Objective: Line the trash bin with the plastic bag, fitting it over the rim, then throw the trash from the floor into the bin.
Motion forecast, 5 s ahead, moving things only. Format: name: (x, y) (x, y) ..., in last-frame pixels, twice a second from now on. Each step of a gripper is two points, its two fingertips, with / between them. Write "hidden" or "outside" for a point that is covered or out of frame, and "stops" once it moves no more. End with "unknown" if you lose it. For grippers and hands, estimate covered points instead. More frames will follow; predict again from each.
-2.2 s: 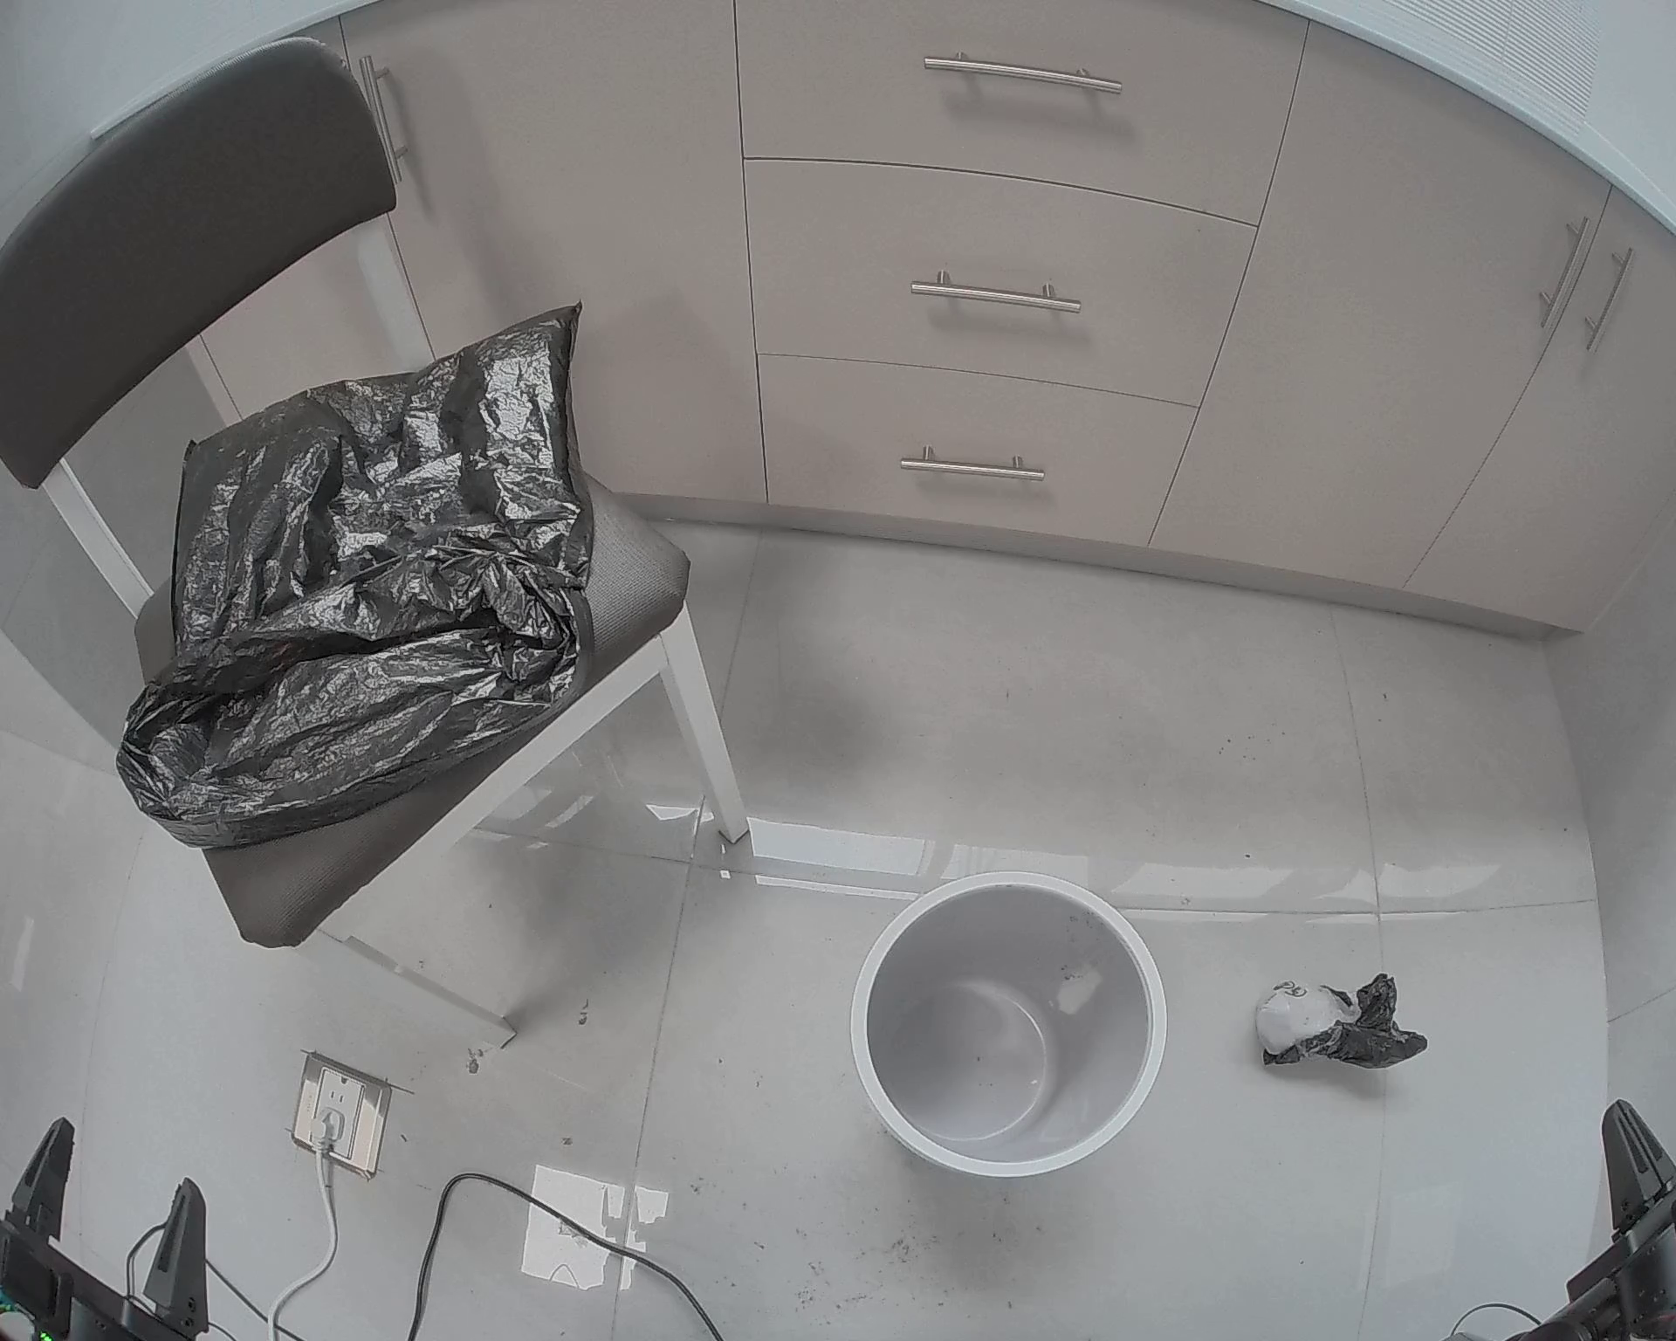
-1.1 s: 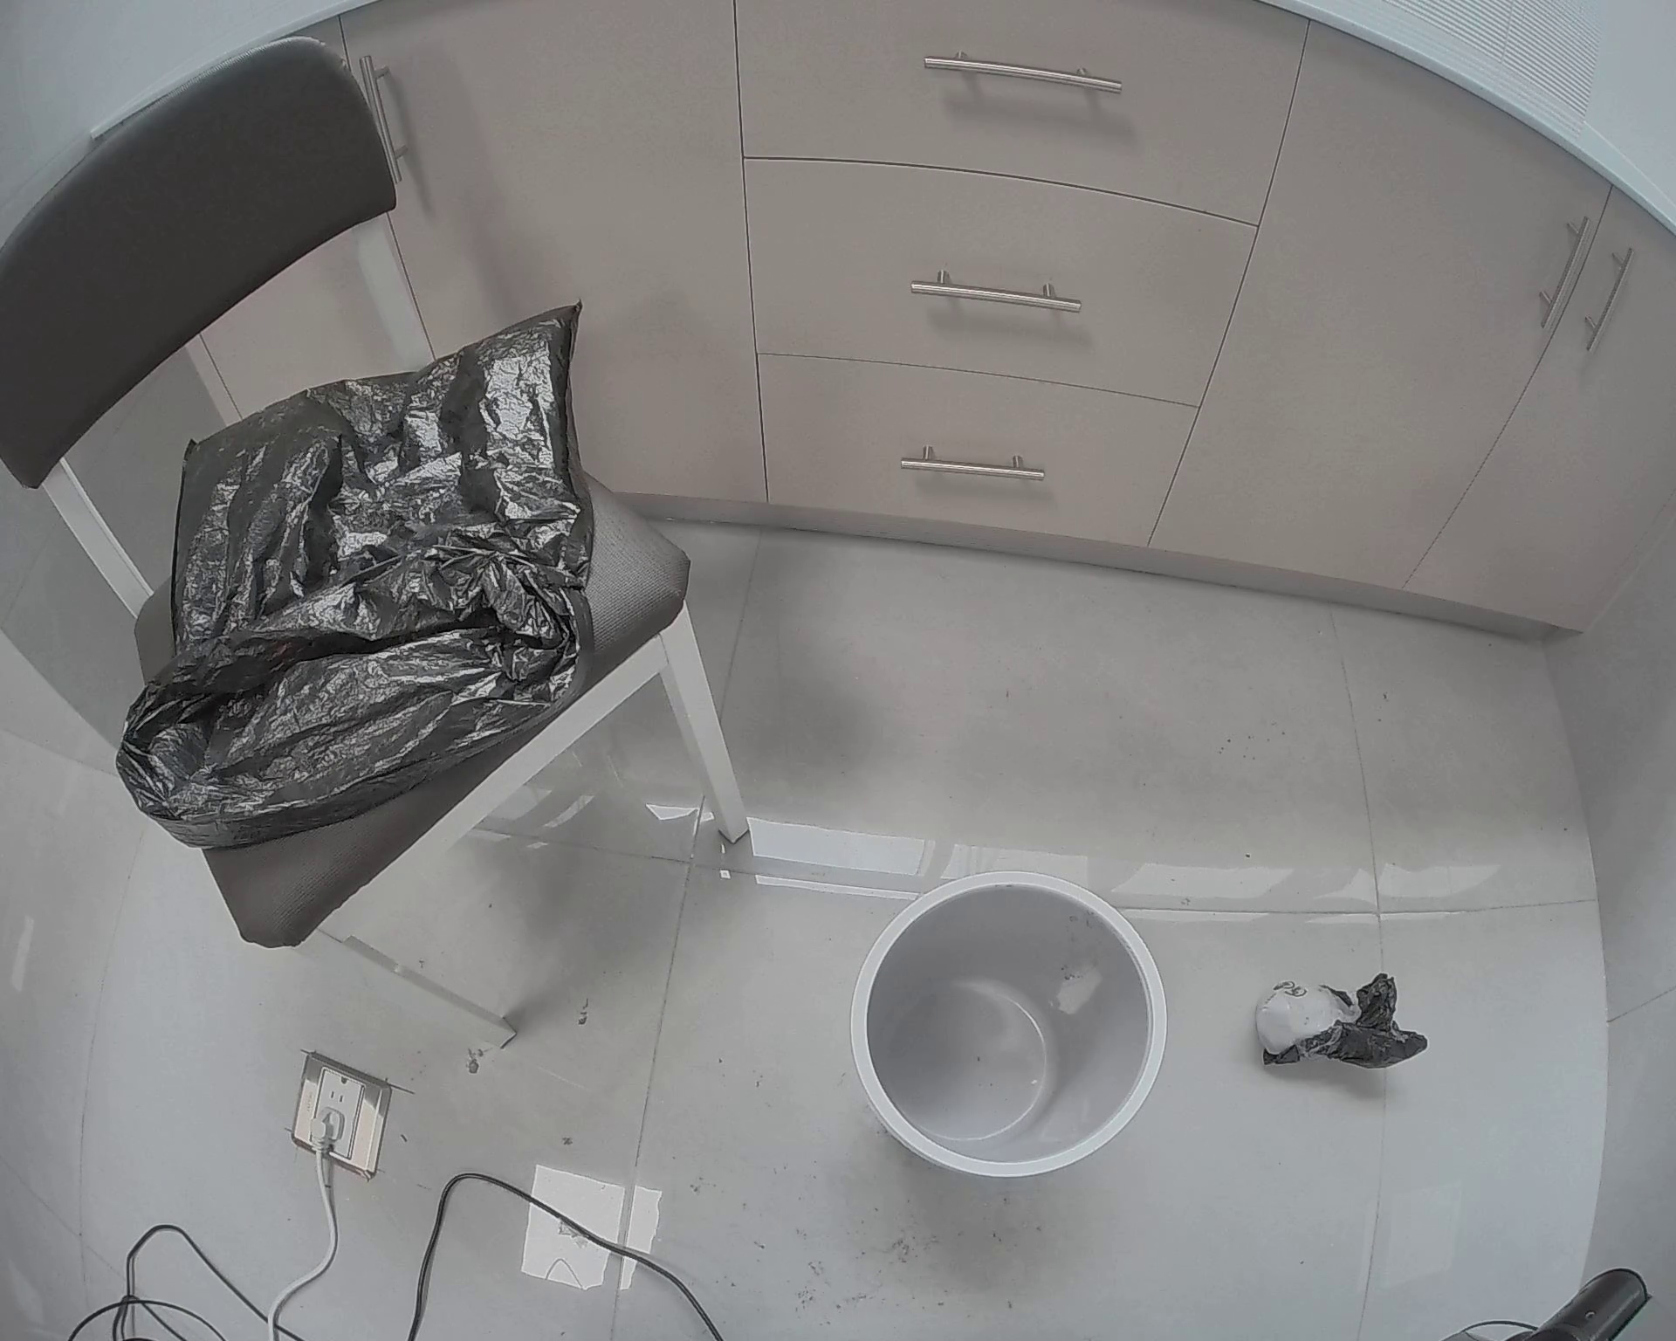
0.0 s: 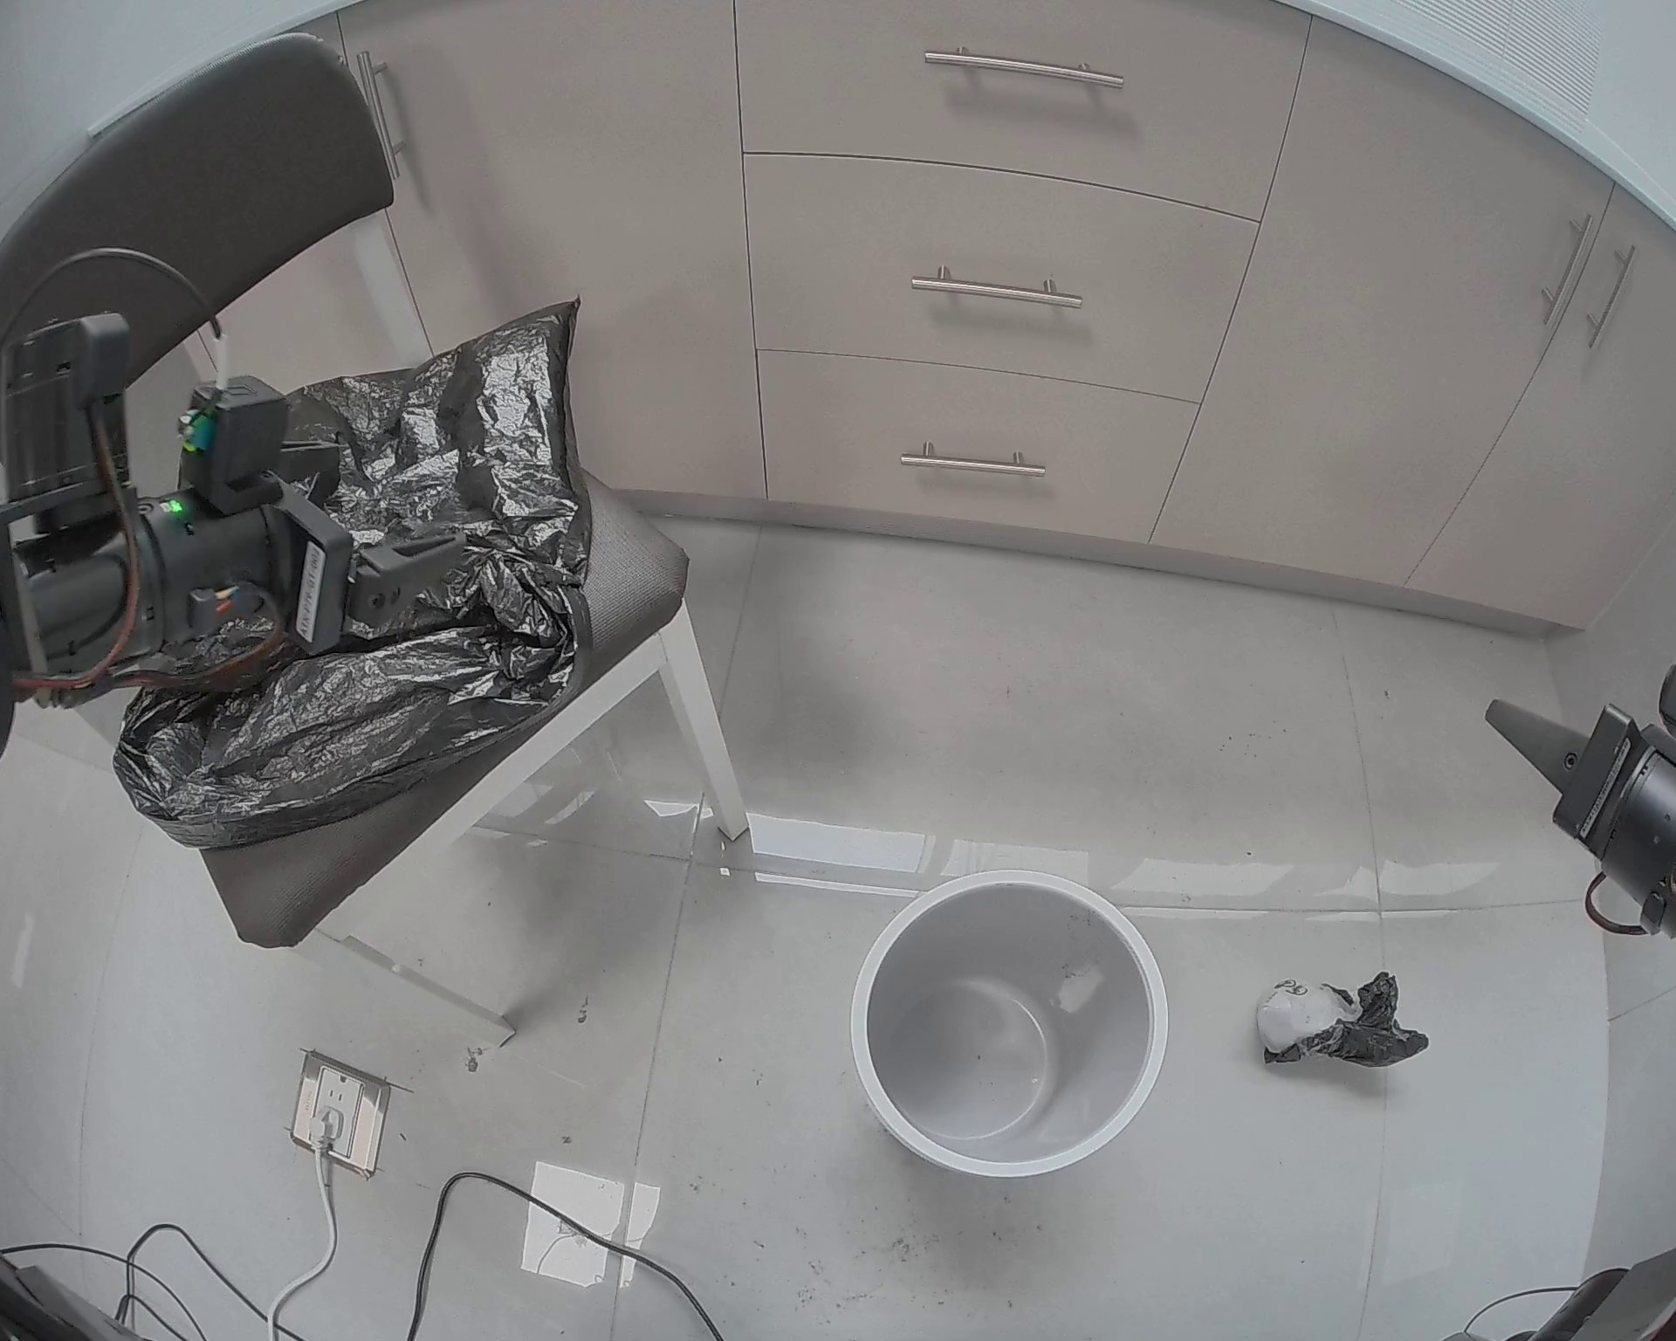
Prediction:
robot's left gripper: (338, 465)/(457, 549) (395, 480)/(487, 591) (410, 468)/(498, 571) (428, 489)/(513, 595) (443, 496)/(528, 604) (486, 548)/(490, 553) (478, 534)/(482, 538) (480, 427)/(486, 427) (494, 394)/(500, 392) (431, 467)/(452, 475) (406, 413)/(505, 513)

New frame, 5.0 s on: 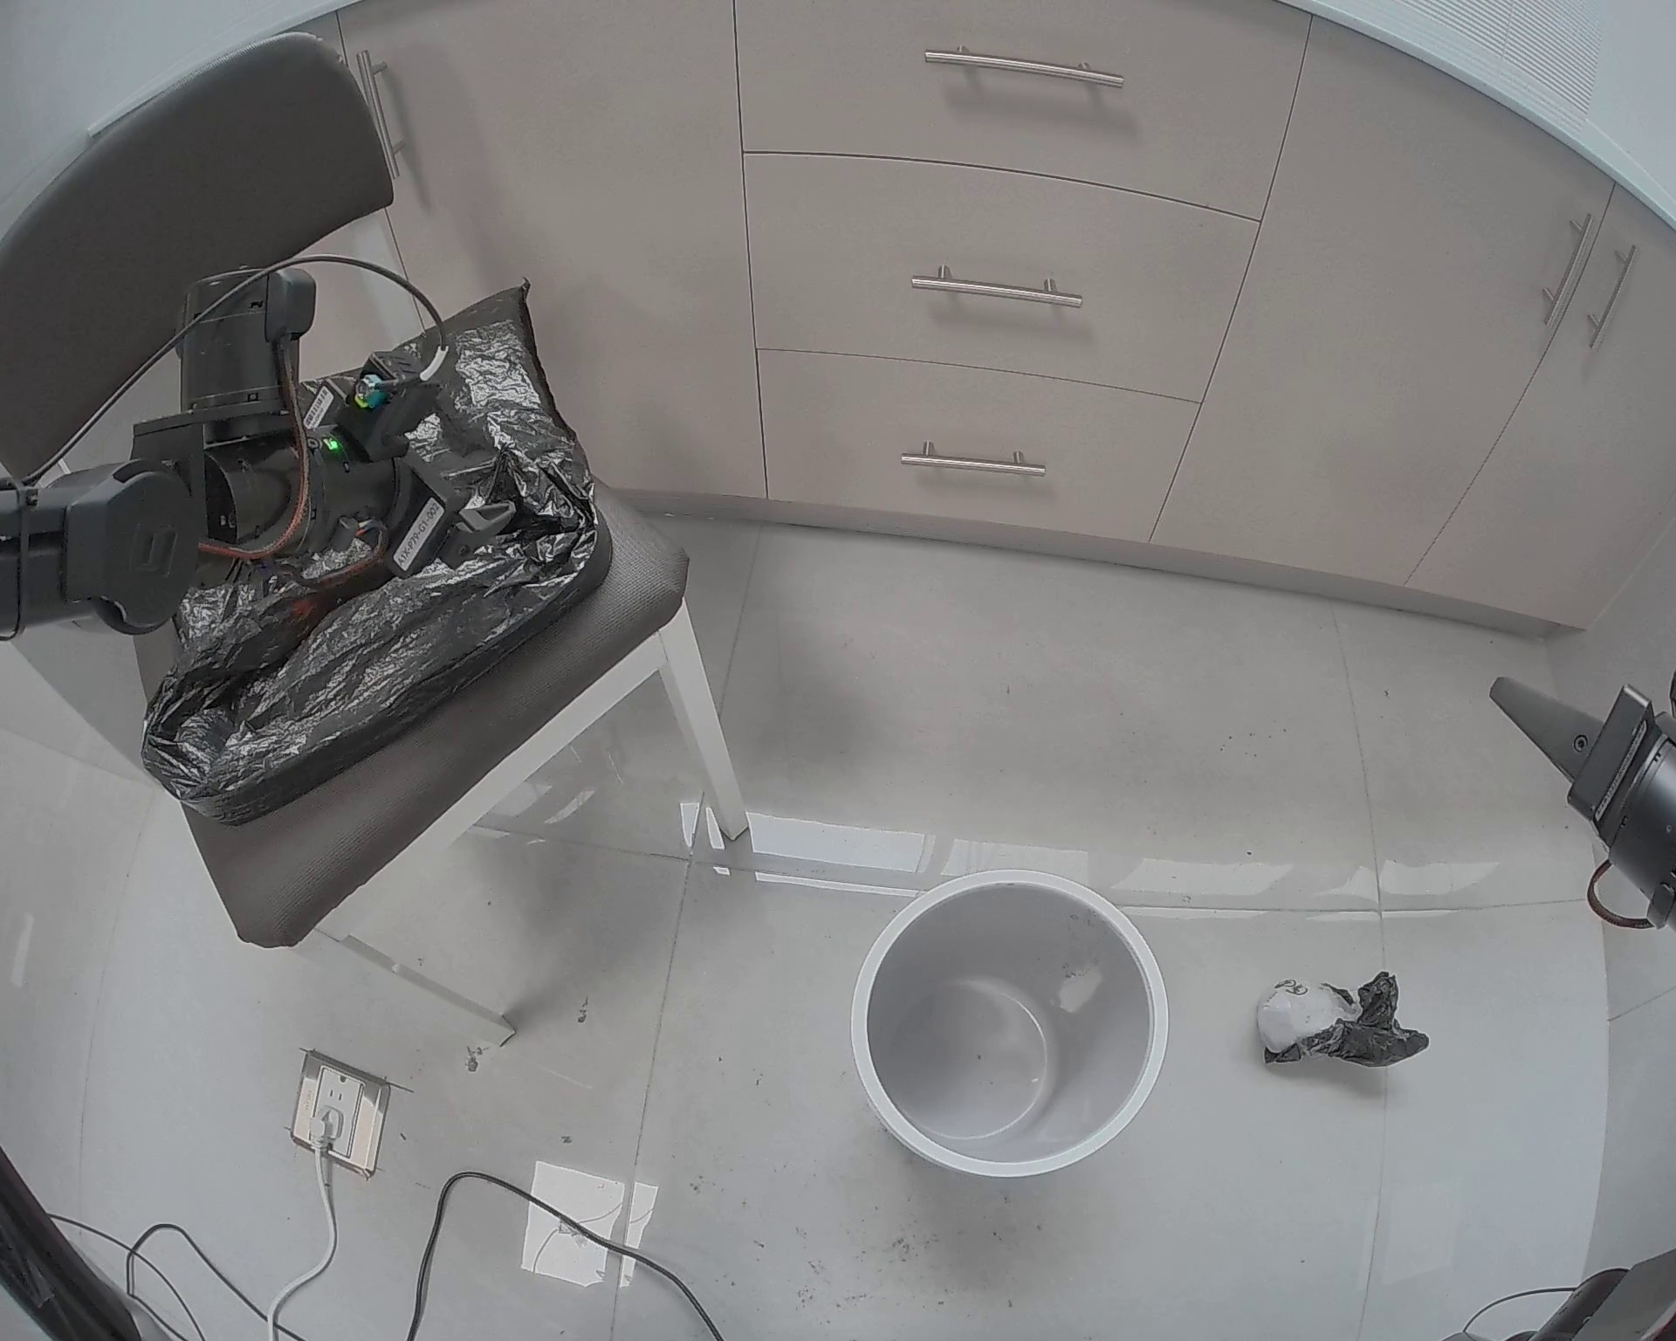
black plastic bag: (374, 553) (374, 553) (374, 553) (374, 553) (373, 552) (378, 551) (422, 569) (467, 587) (562, 597) (691, 600) (830, 642)
robot's left gripper: (406, 413)/(505, 513) (415, 406)/(509, 507) (408, 421)/(500, 519) (418, 433)/(508, 528) (441, 450)/(489, 499) (485, 465)/(490, 469) (489, 372)/(496, 370) (499, 365)/(507, 359) (576, 383)/(584, 375) (764, 377)/(774, 369) (936, 395)/(948, 387)
robot's right gripper: (1498, 683)/(1500, 687) (1495, 686)/(1498, 689) (1493, 688)/(1495, 691) (1492, 688)/(1495, 691) (1492, 688)/(1494, 691) (1493, 687)/(1495, 690) (1488, 692)/(1490, 695) (1454, 727)/(1457, 729) (1358, 817)/(1361, 818) (1227, 918)/(1268, 912) (1028, 941)/(1161, 896)

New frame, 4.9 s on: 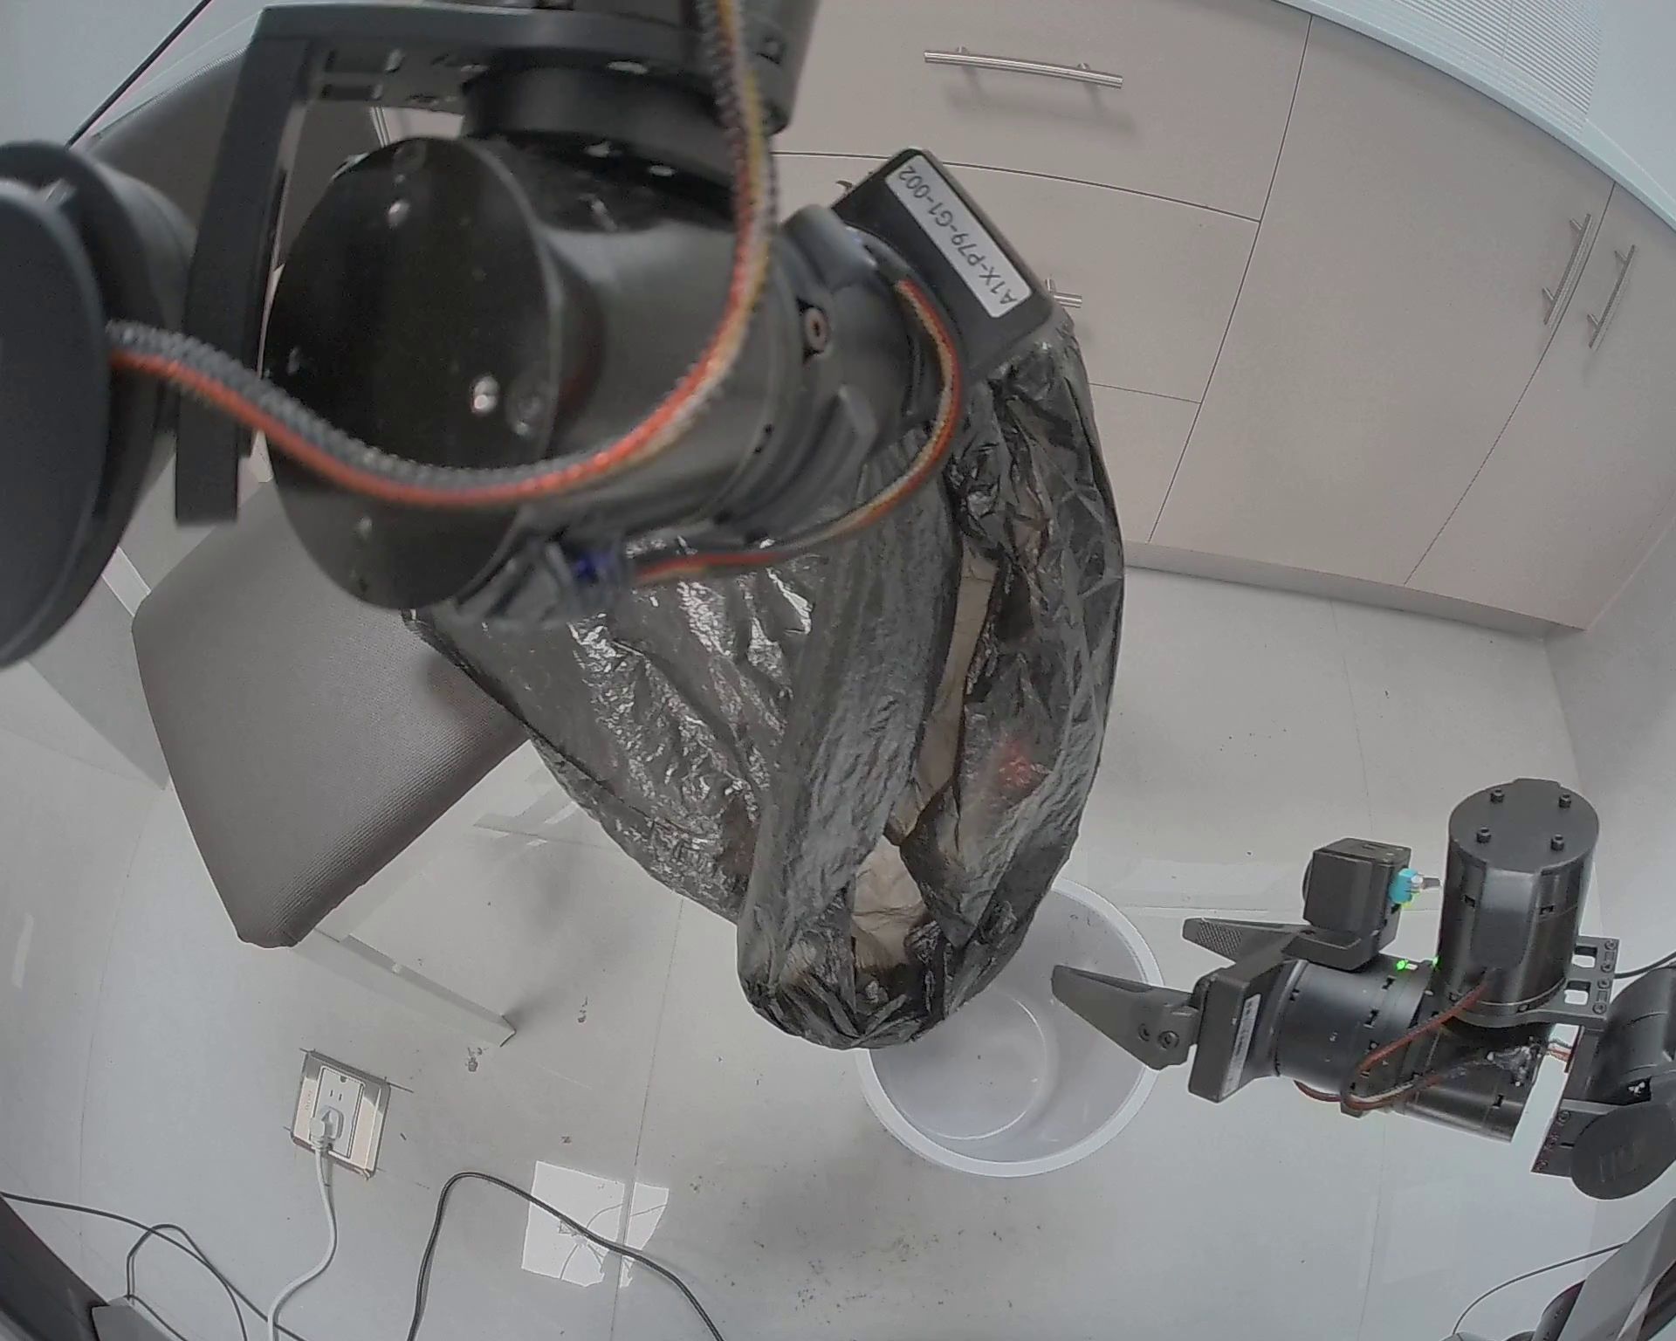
black plastic bag: (825, 639) (846, 652) (851, 655) (854, 662) (873, 665) (924, 699) (973, 723) (1021, 723) (1014, 713) (999, 698) (1000, 677)
robot's left gripper: (917, 386)/(929, 377) (950, 414)/(962, 406) (957, 418)/(969, 410) (957, 438)/(970, 430) (967, 440)/(979, 432) (997, 495)/(1011, 488) (1105, 548)/(1120, 542) (1108, 535)/(1123, 529) (1098, 522)/(1114, 516) stops
robot's right gripper: (1061, 972)/(1187, 925) (989, 875)/(1134, 831) (967, 906)/(1110, 865) (918, 878)/(1059, 846) (1017, 861)/(1024, 859) (1175, 851)/(1181, 850) (1386, 840)/(1390, 837) (1158, 1014)/(1264, 943) (950, 1015)/(1101, 947) (950, 939)/(1110, 892) (1059, 850)/(1067, 849)

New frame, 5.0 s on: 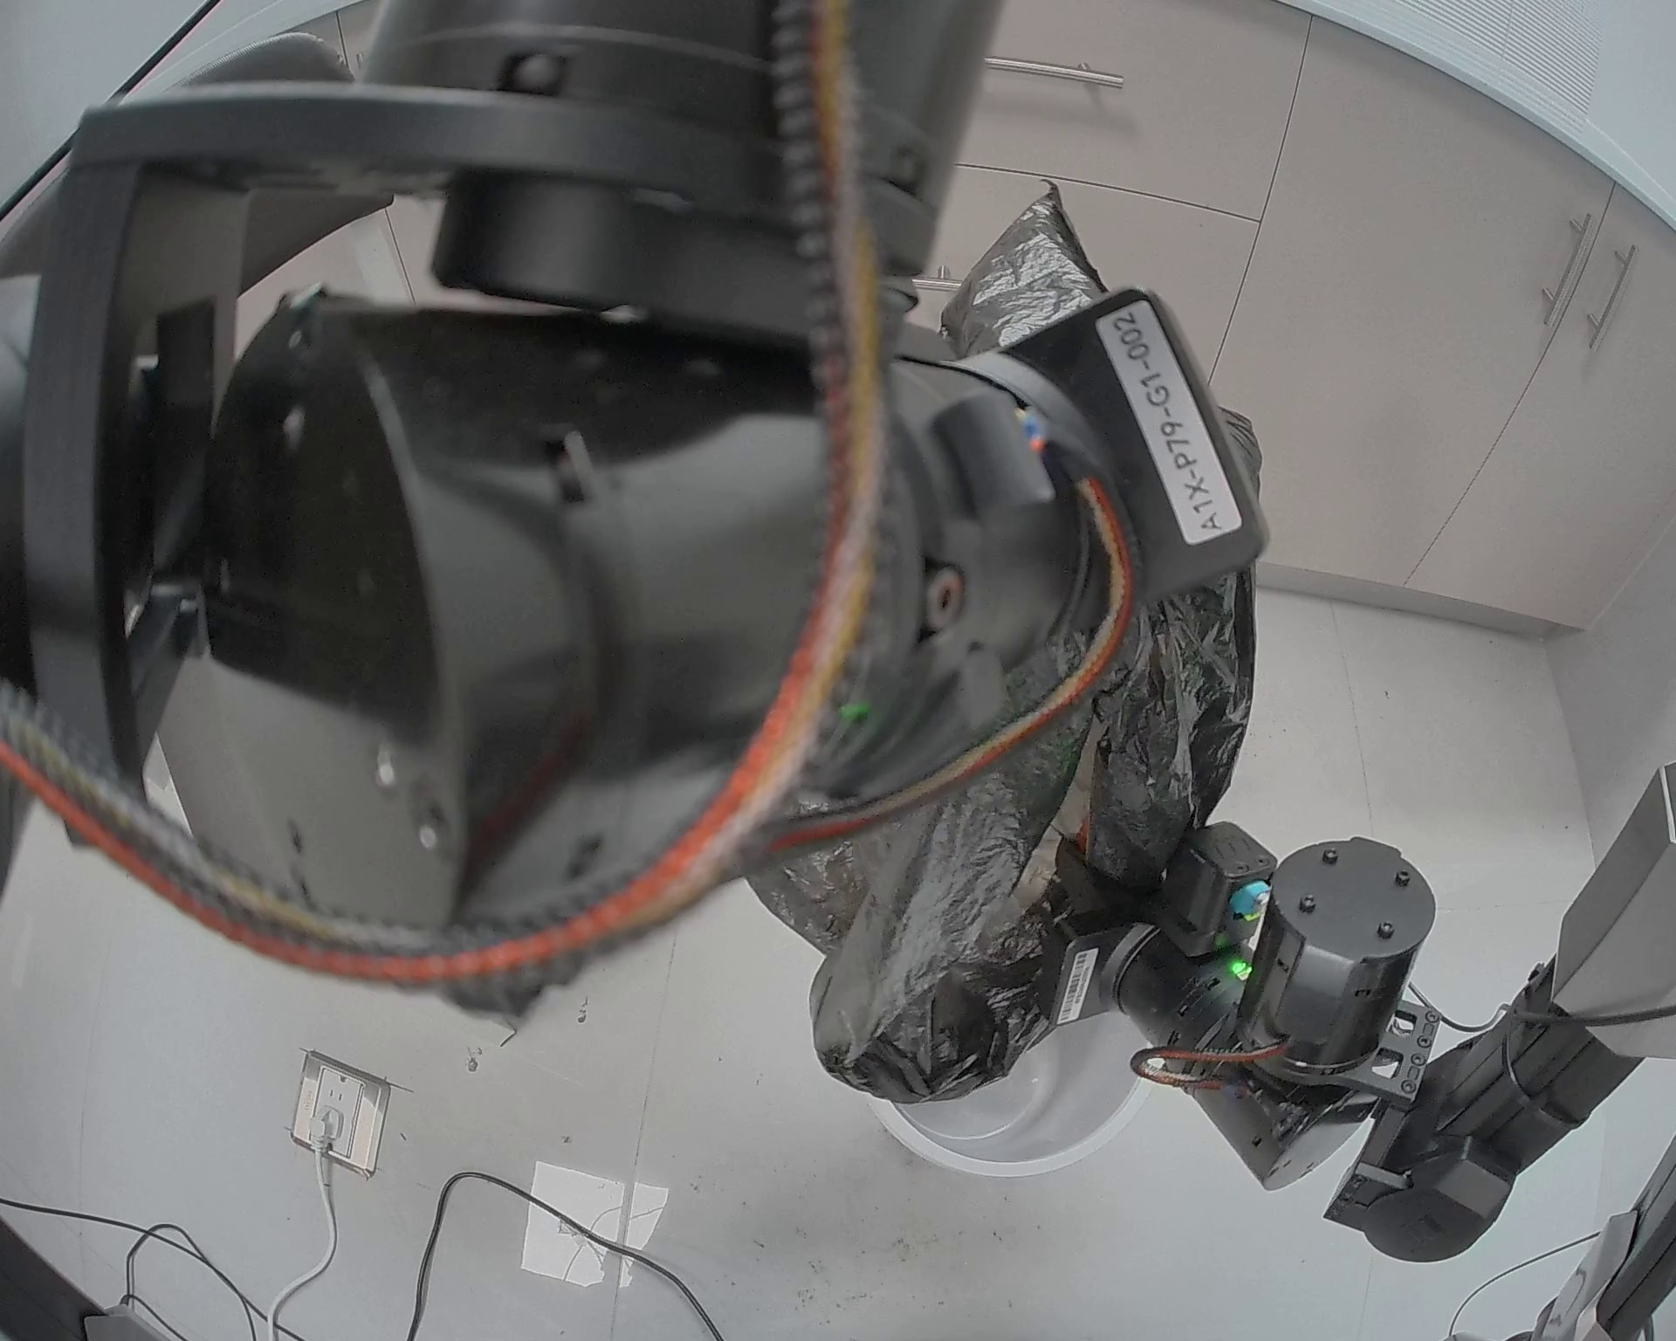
black plastic bag: (1000, 676) (1092, 605) (1144, 697) (1136, 825) (1122, 883) (1107, 914) (1088, 957) (1070, 1000) (1016, 990) (1006, 972) (1013, 1016)
robot's left gripper: (1085, 523)/(1100, 517) (1043, 597)/(1059, 592) (1048, 705)/(1063, 701) (1003, 821)/(1017, 817) (985, 912)/(997, 908) (986, 898)/(1000, 893) (969, 917)/(982, 913) (903, 924)/(914, 920) (865, 926)/(874, 923) (868, 957)/(876, 954) (866, 1020)/(873, 1018)
robot's right gripper: (1067, 844)/(1074, 843) (1212, 730)/(1219, 730) (1242, 761)/(1246, 763) (1264, 885)/(1267, 886) (1220, 990)/(1224, 990) (1212, 1021)/(1215, 1021) (1259, 1083)/(1262, 1083) (1177, 1087)/(1181, 1087) (1101, 1045)/(1105, 1045) (1081, 1035)/(1085, 1035) (1108, 1128)/(1111, 1127)

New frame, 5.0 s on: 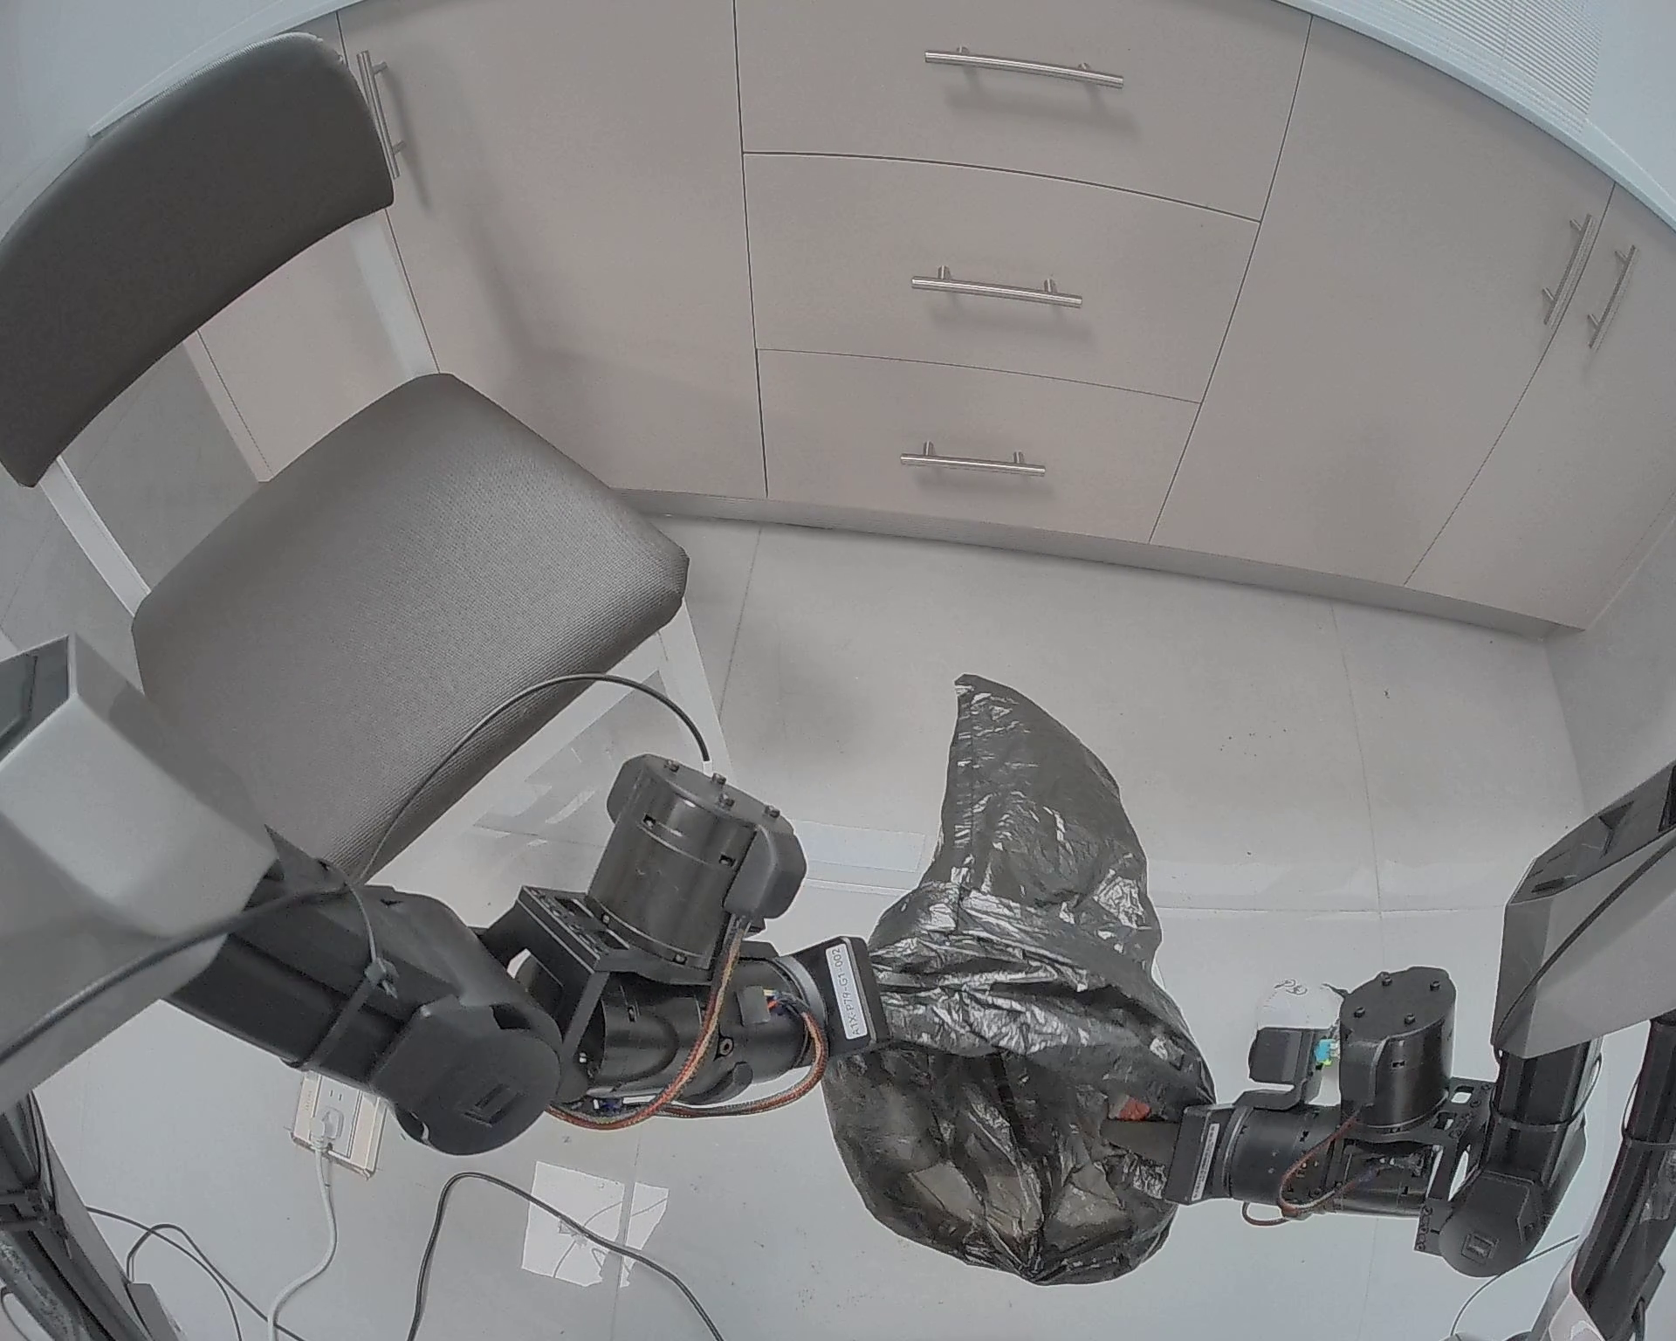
robot's left gripper: (866, 1020)/(873, 1018) (818, 1051)/(825, 1049) (793, 1043)/(799, 1041) (803, 1040)/(809, 1038) (804, 1047)/(811, 1045) (803, 1040)/(809, 1037) stops
robot's right gripper: (1108, 1128)/(1111, 1127) (1123, 1160)/(1127, 1160) (1141, 1149)/(1146, 1149) (1117, 1166)/(1163, 1160) (1101, 1149)/(1193, 1133) (1128, 977)/(1221, 973) (1059, 805)/(1171, 827) (1002, 615)/(1125, 651) (953, 692)/(1076, 713) (956, 748)/(1080, 762) (973, 784)/(1097, 793)

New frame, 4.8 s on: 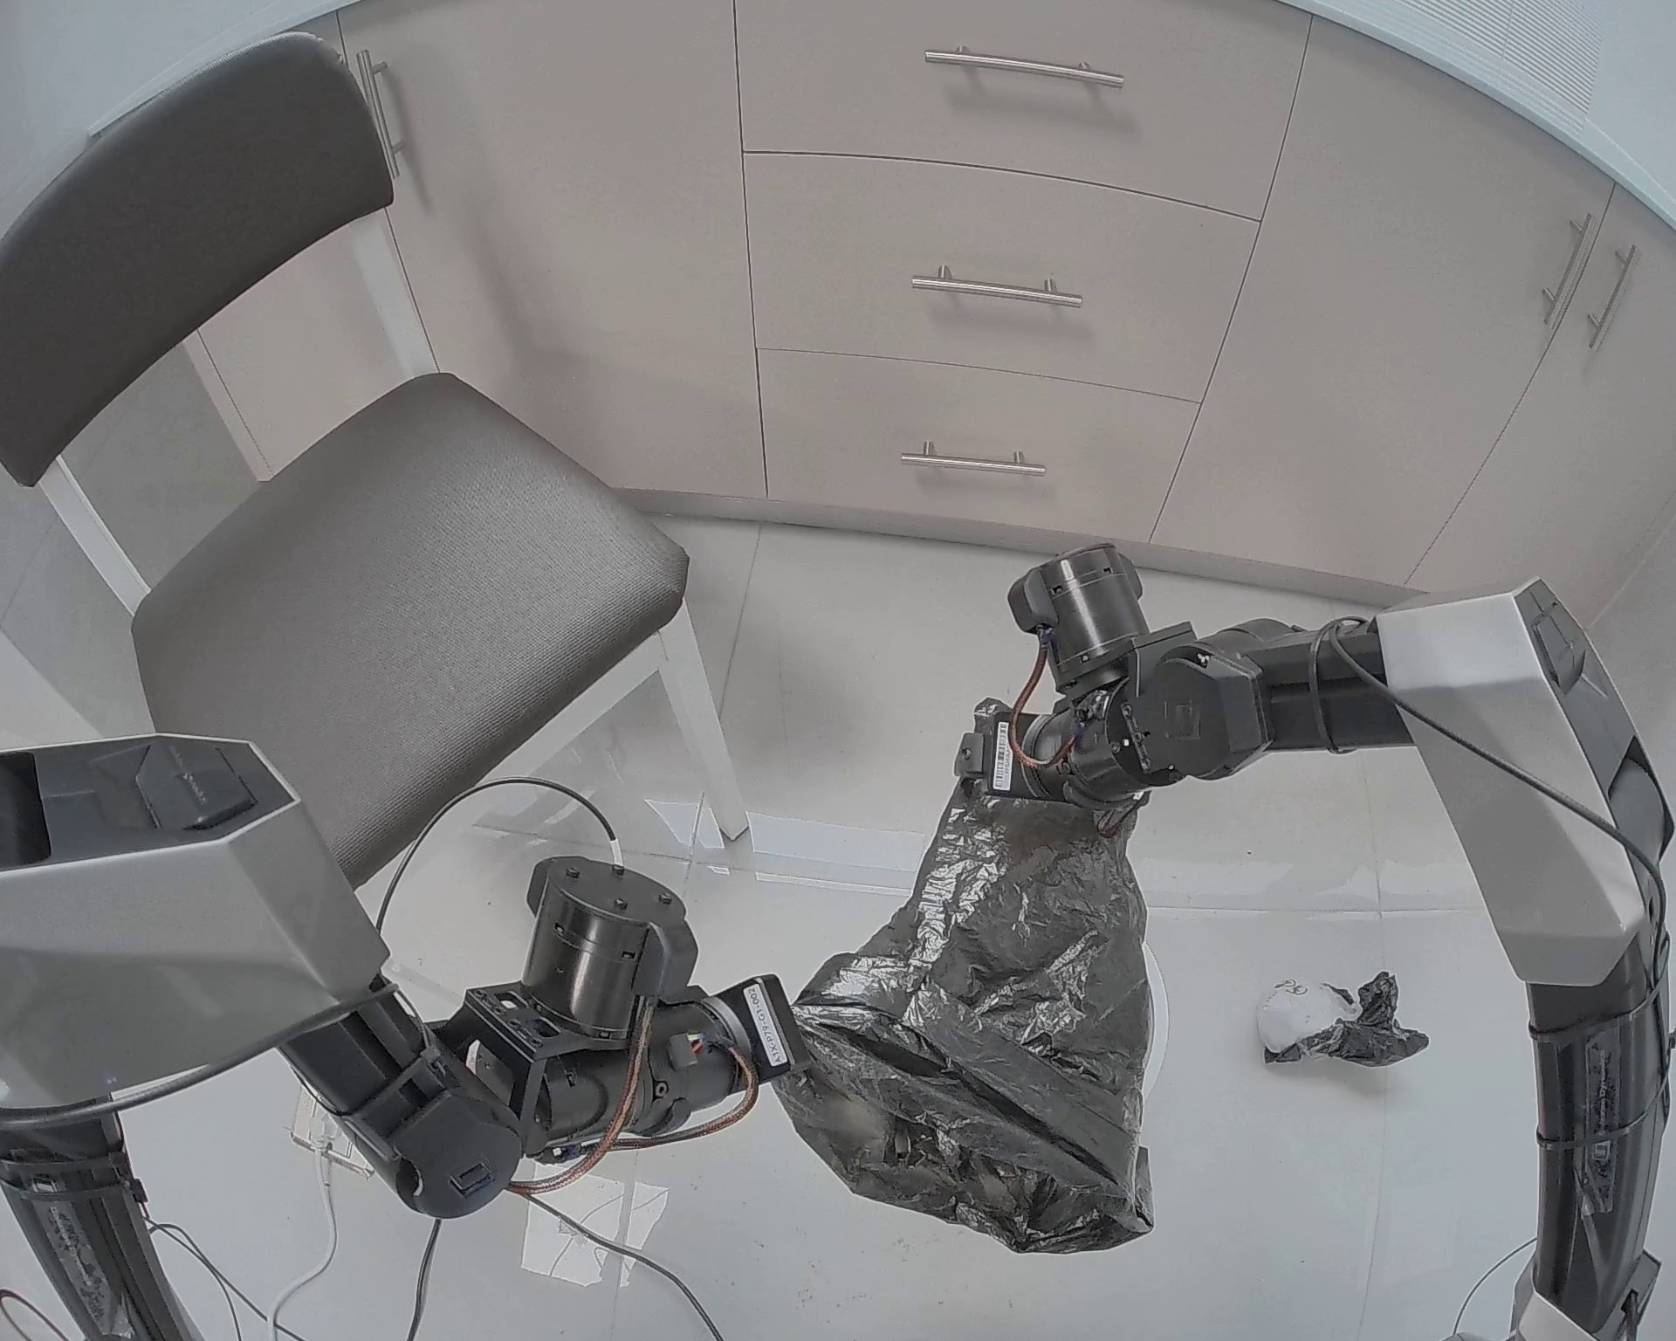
black plastic bag: (990, 1014) (982, 1032) (979, 1040) (972, 1063) (969, 1076) stops
robot's right gripper: (965, 769)/(1089, 780) (1005, 800)/(1063, 804) (1026, 822)/(1031, 822) (999, 928)/(1004, 928) (999, 963)/(1004, 963) (993, 983)/(998, 984) (991, 982)/(996, 983) (941, 972)/(1055, 983) (970, 934)/(1091, 951) (1070, 1011)/(1212, 1002) (1076, 1155)/(1224, 1092)

